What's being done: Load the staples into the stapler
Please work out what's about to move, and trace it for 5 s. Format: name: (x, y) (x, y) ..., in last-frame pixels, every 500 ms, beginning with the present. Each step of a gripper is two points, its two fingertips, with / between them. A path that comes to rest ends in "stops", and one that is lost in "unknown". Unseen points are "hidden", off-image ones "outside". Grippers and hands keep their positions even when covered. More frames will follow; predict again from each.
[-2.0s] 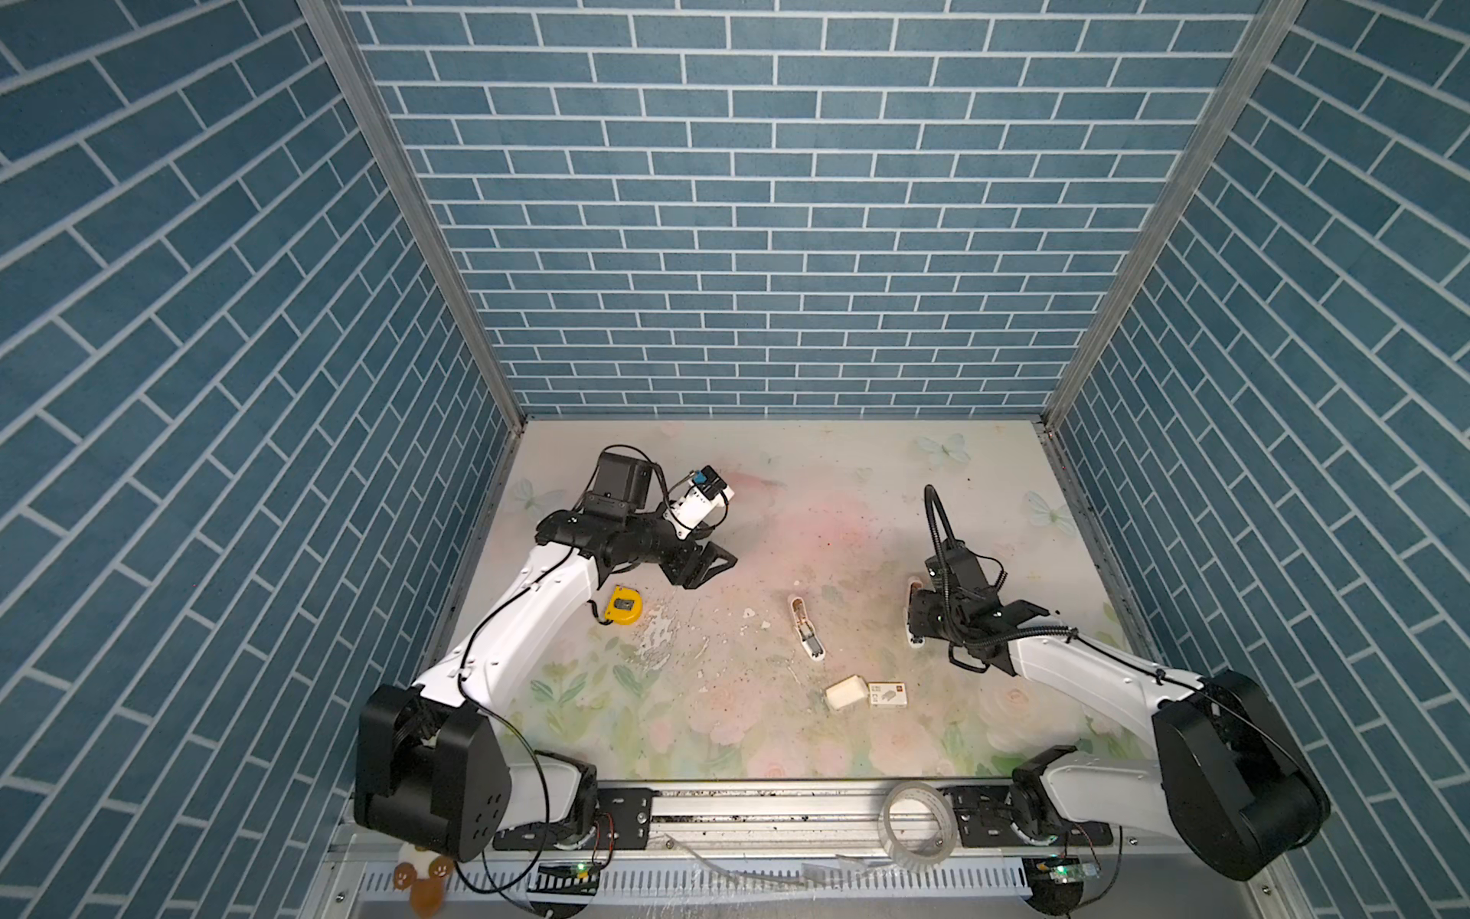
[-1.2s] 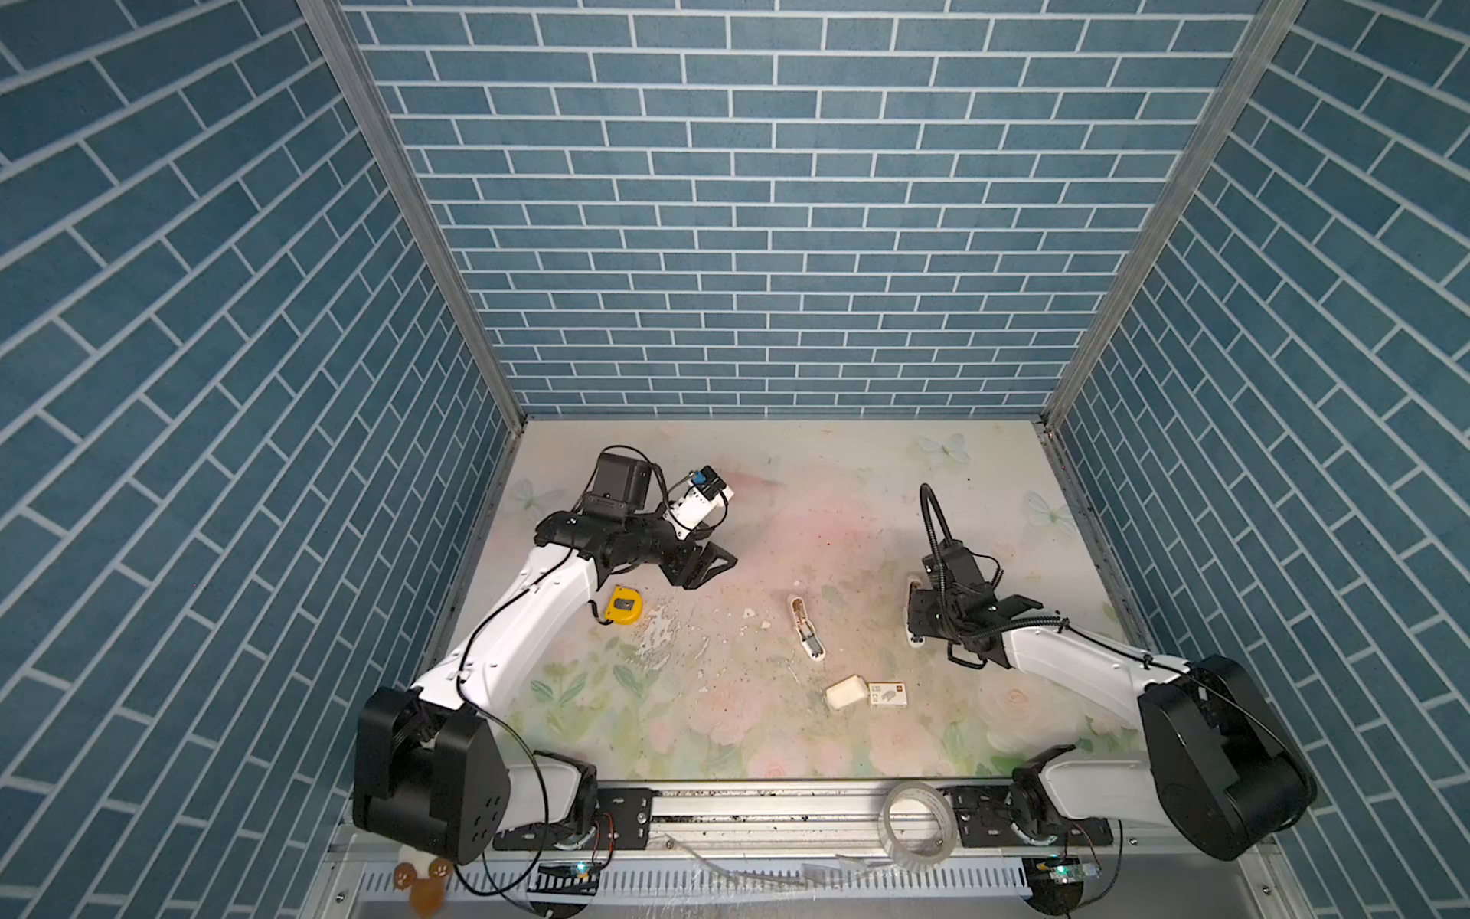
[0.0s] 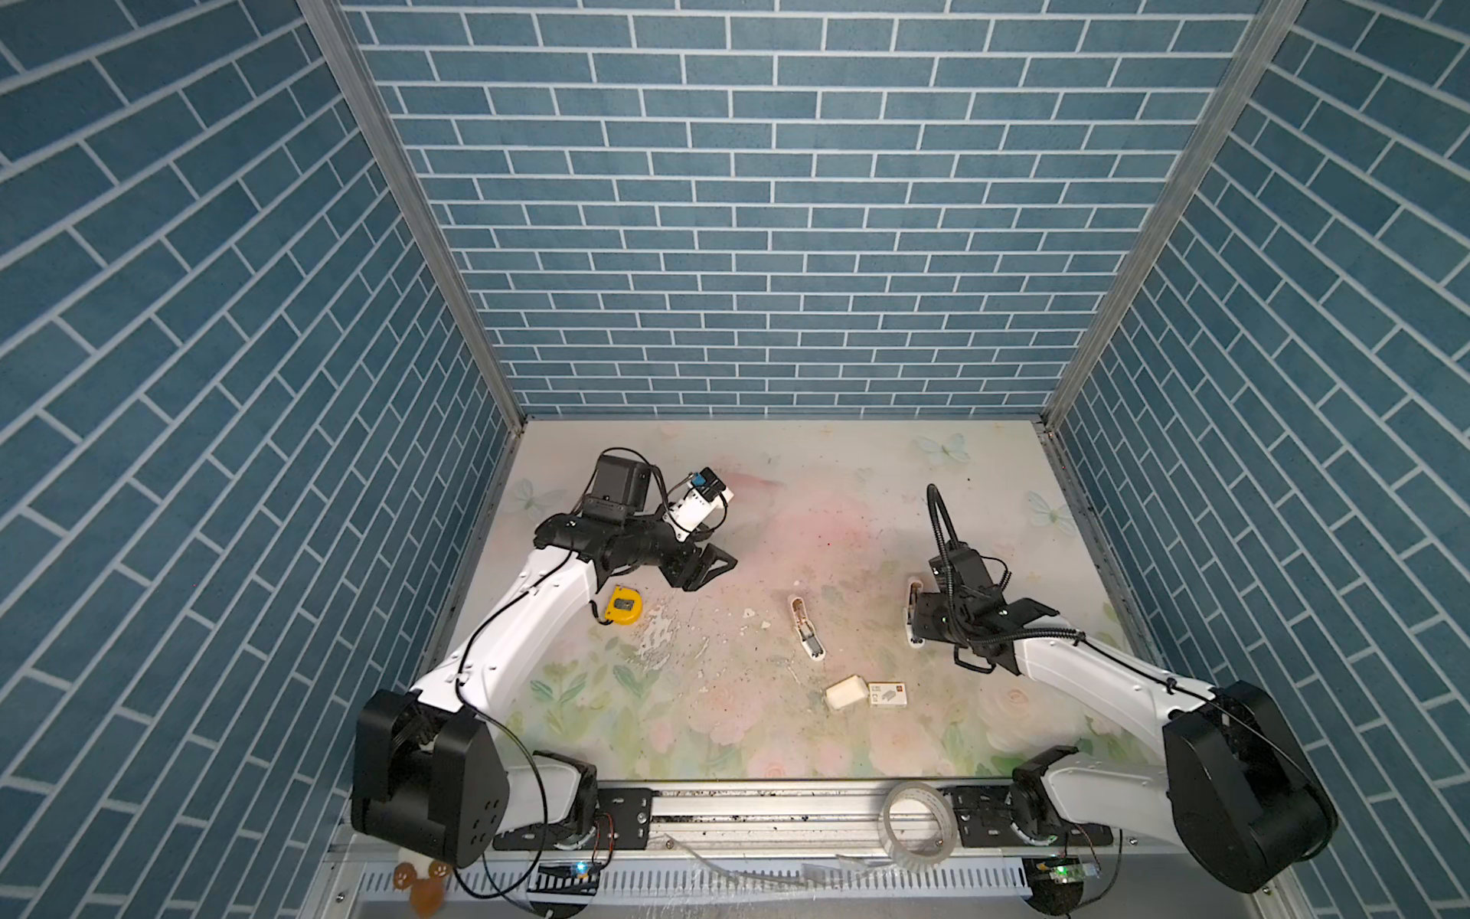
robot's left gripper: (712, 534)/(734, 563) (711, 535)/(734, 564) (711, 532)/(733, 562) (712, 528)/(734, 558) (715, 529)/(736, 560) (742, 572)/(754, 603) (766, 603)/(772, 631) (779, 619)/(783, 643) stops
robot's right gripper: (919, 612)/(934, 615) (849, 622)/(863, 620) (803, 654)/(812, 653) (802, 663)/(812, 662) (807, 650)/(818, 649) (833, 642)/(842, 642) (840, 629)/(847, 630) (838, 627)/(845, 628) stops

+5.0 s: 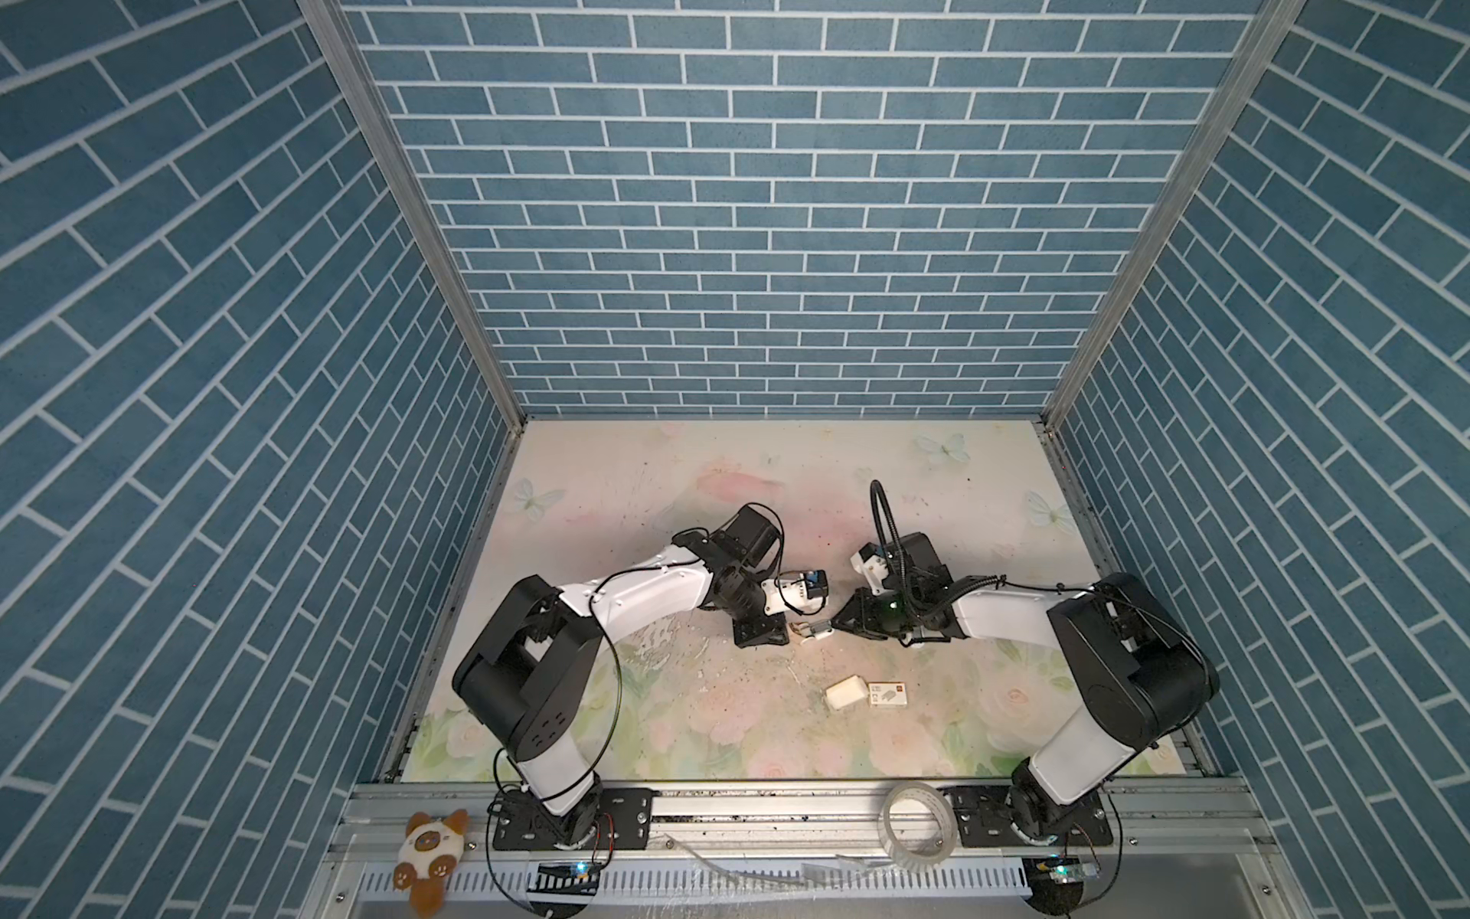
robot's left gripper: (783, 625)/(786, 643) (783, 625)/(785, 640) (785, 620)/(788, 637) (785, 620)/(788, 637) (784, 620)/(787, 636) (784, 621)/(787, 635) (791, 617)/(793, 629) (810, 615)/(812, 627) (824, 616)/(825, 628) stops

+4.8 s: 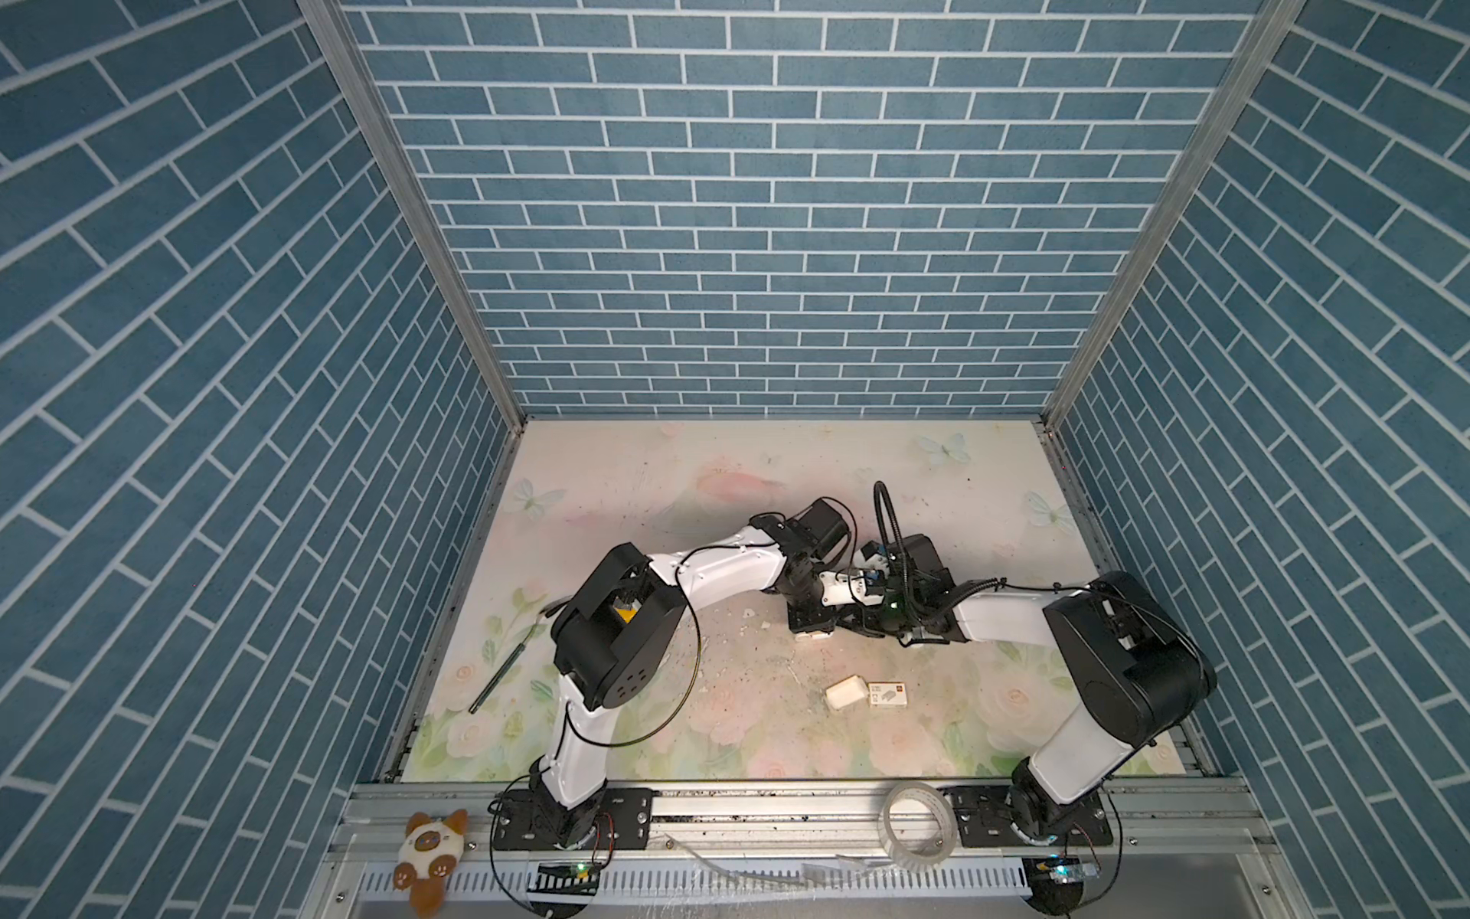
robot's right gripper: (833, 619)/(836, 620) (849, 613)/(852, 614) (861, 620)/(864, 621) (855, 629)/(860, 630) (852, 634)/(857, 636) (867, 645)/(873, 646) (876, 652)/(882, 653) (896, 653)/(900, 654) (930, 648)/(934, 649) (936, 642)/(943, 644) (938, 645)/(946, 648)

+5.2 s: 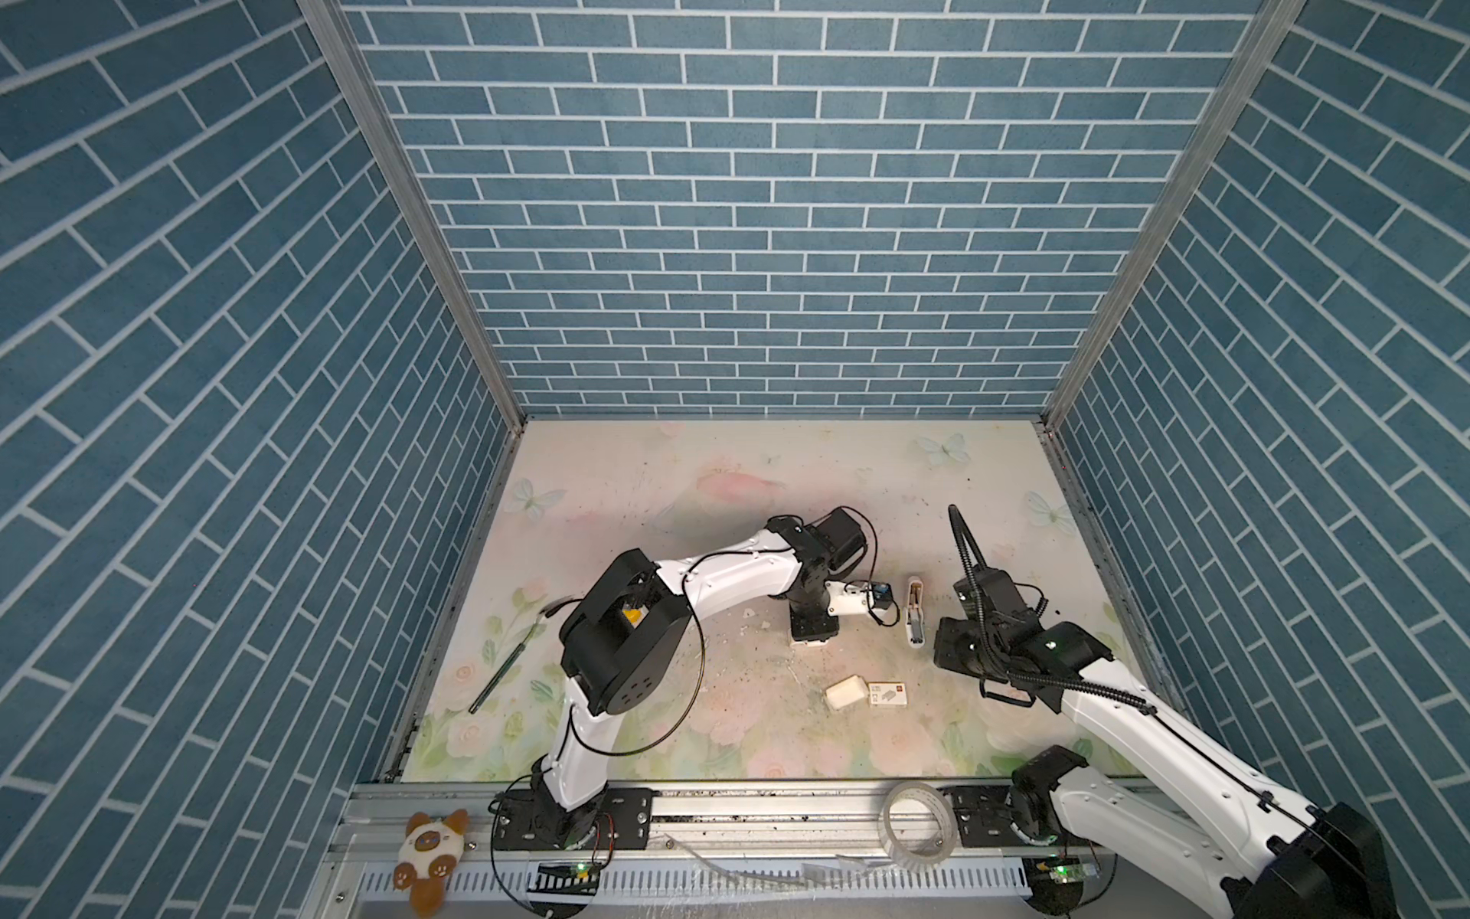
robot's left gripper: (822, 625)/(824, 639) (820, 620)/(823, 643) (829, 584)/(833, 616) (835, 548)/(841, 580) (838, 541)/(846, 572) (840, 542)/(848, 574) (834, 548)/(842, 579) (834, 544)/(842, 574) stops
robot's right gripper: (937, 644)/(947, 647) (931, 640)/(942, 643) (895, 641)/(905, 644) (892, 646)/(902, 650) (910, 642)/(923, 647) (915, 631)/(935, 638) (928, 618)/(945, 629) (929, 615)/(942, 624) (931, 621)/(938, 626) (931, 618)/(933, 620) (926, 612)/(928, 613)

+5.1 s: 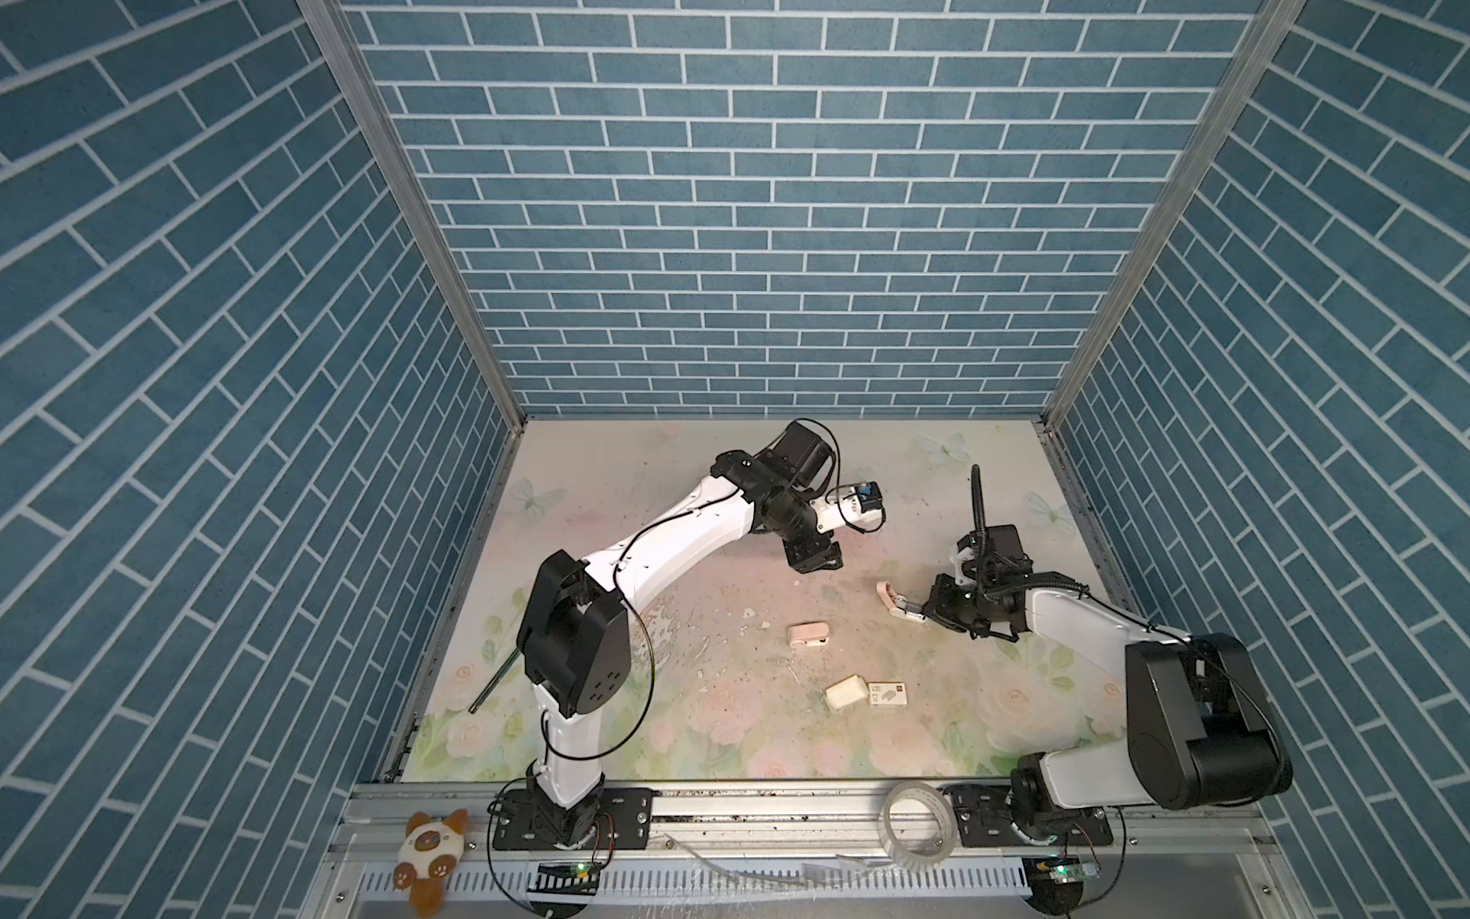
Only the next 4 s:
robot's left gripper: (829, 536)/(838, 566) (822, 544)/(831, 574) (832, 559)/(836, 584) (837, 572)/(838, 590) (845, 581)/(846, 594) (850, 583)/(850, 593) (846, 582)/(847, 597) (848, 565)/(849, 586) (844, 567)/(844, 589)

